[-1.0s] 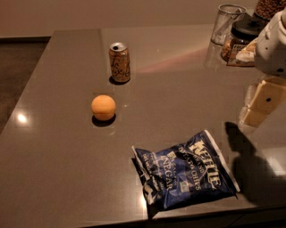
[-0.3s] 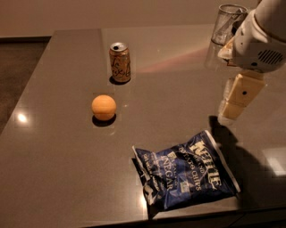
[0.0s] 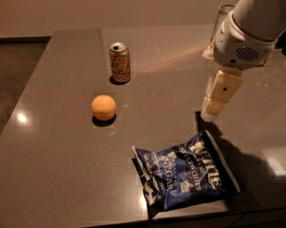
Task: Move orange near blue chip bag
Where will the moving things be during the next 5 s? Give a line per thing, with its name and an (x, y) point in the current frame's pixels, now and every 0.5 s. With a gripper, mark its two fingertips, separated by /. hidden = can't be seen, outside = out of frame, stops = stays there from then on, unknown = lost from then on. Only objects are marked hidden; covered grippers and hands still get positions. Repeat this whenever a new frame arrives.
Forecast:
orange: (104, 108) (104, 108) (104, 108) (104, 108) (104, 108) (104, 108) (104, 108) (107, 109) (122, 109) (141, 116) (159, 120)
robot gripper: (207, 118)/(204, 55) (176, 115)/(178, 59) (145, 115)/(151, 63) (120, 120)/(127, 71) (108, 125)/(115, 79) (102, 129)/(108, 87) (103, 131)/(107, 92) (106, 122)/(109, 101) (120, 120)/(123, 99) (138, 125)/(142, 105) (153, 129)/(160, 110)

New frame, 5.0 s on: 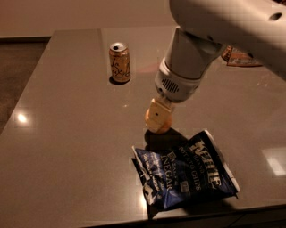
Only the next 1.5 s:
orange: (159, 120) (167, 124) (170, 128) (171, 131)
robot gripper: (153, 129)/(160, 110) (160, 133)/(170, 114) (156, 137)/(177, 110) (151, 140)/(181, 106)

